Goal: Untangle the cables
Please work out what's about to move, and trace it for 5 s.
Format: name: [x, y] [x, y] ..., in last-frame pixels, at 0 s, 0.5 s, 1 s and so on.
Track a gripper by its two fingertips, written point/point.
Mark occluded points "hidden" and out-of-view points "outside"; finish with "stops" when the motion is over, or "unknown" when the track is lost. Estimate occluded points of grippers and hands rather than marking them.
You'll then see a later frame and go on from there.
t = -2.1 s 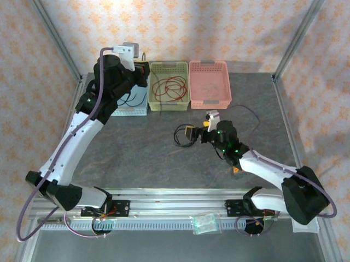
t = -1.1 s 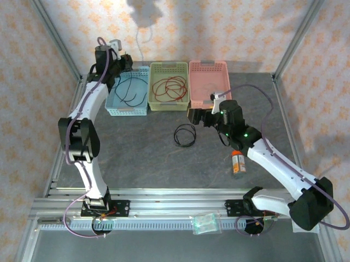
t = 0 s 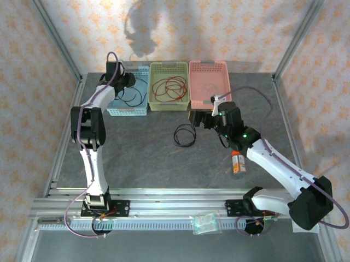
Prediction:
black cable: [185, 135] [185, 135] [185, 135] [185, 135] [185, 135] [185, 135] [188, 136] [191, 136] [194, 136] [191, 135] [191, 136]
black cable: [185, 136] [185, 136] [185, 136] [185, 136] [185, 136] [185, 136] [188, 136] [192, 137] stops
robot's left gripper: [127, 80]/[132, 78] [118, 93]/[134, 87] [132, 107]/[150, 104] [150, 135]/[167, 134] [160, 137]/[176, 136] [162, 137]/[178, 135] [160, 136]/[177, 134] [159, 124]/[176, 125] [167, 124]/[180, 127] [184, 131]/[193, 136] [188, 134]/[194, 138]
robot's right gripper: [193, 112]/[211, 111] [198, 115]/[216, 116] [197, 122]/[212, 123] [194, 128]/[203, 128] [194, 130]/[199, 130] [194, 130]/[198, 130] [197, 129]/[197, 129] [200, 121]/[200, 121] [199, 115]/[199, 115] [195, 111]/[195, 111] [194, 115]/[194, 115]

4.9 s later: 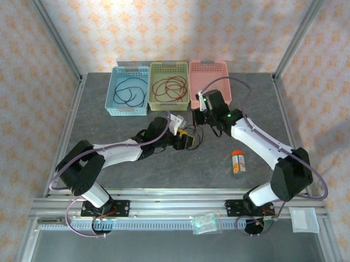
black cable: [191, 136] [190, 136] [189, 138] [183, 134] [181, 131] [179, 128] [178, 127] [177, 127] [174, 126] [164, 114] [146, 88]
black cable: [193, 138] [191, 139] [192, 142] [190, 144] [188, 144] [186, 143] [184, 142] [184, 136] [189, 130] [190, 127] [187, 125]
robot's left gripper: [187, 134]/[194, 138] [192, 135]/[194, 136] [193, 135]/[193, 135] [187, 130]/[187, 130] [183, 125]/[183, 125] [183, 125]/[183, 125] [183, 124]/[183, 124] [183, 124]/[183, 124] [178, 123]/[178, 123] [158, 109]/[158, 109] [134, 72]/[134, 72]
robot's right gripper: [194, 114]/[194, 114] [194, 115]/[194, 115] [195, 115]/[195, 115] [197, 113]/[207, 112] [187, 131]/[194, 131] [188, 131]/[195, 130] [184, 134]/[189, 132] [184, 133]/[186, 132] [197, 130]/[197, 130] [199, 130]/[199, 130] [200, 130]/[200, 130]

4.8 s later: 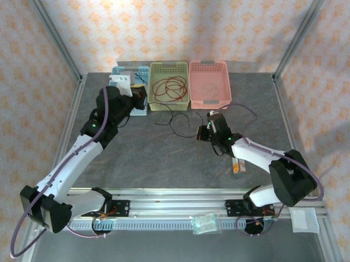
black cable: [155, 101] [133, 69] [113, 51] [115, 56] [124, 66] [128, 79] [129, 86] [129, 91] stops
black cable: [188, 126] [186, 123] [194, 131] [194, 130] [192, 128] [194, 126] [194, 117] [193, 106] [186, 104] [183, 111] [178, 110]
robot's left gripper: [144, 86]/[144, 86] [128, 52]/[128, 52] [117, 33]/[117, 33] [116, 39]/[116, 39] [120, 43]/[120, 43] [129, 61]/[133, 60] [123, 75]/[137, 72] [138, 81]/[152, 84] [167, 108]/[178, 117] [180, 112]/[187, 118] [186, 117]/[187, 117]
robot's right gripper: [200, 130]/[200, 130] [201, 131]/[201, 131] [206, 137]/[206, 137] [202, 132]/[202, 132] [199, 130]/[199, 130] [200, 127]/[200, 127] [202, 120]/[202, 120] [199, 102]/[199, 102] [192, 101]/[192, 101] [189, 106]/[189, 106] [189, 107]/[189, 107]

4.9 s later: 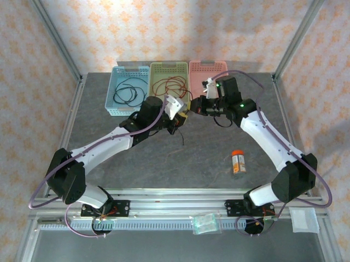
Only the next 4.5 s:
black cable: [182, 114] [161, 95] [140, 77] [131, 73] [131, 81] [131, 92] stops
robot's left gripper: [186, 116]/[186, 117] [181, 111]/[181, 111] [146, 77]/[146, 77] [131, 63]/[132, 63] [133, 79]/[139, 79] [126, 80]/[144, 79] [114, 109]/[131, 104] [95, 125]/[114, 117] [98, 125]/[117, 121] [98, 123]/[117, 119]
robot's right gripper: [189, 107]/[189, 107] [190, 103]/[196, 104] [201, 106]/[209, 107] [204, 108]/[212, 109] [209, 110]/[218, 112] [210, 108]/[226, 111] [222, 110]/[239, 117] [241, 115]/[259, 124] [244, 120]/[262, 128] [240, 118]/[258, 123]

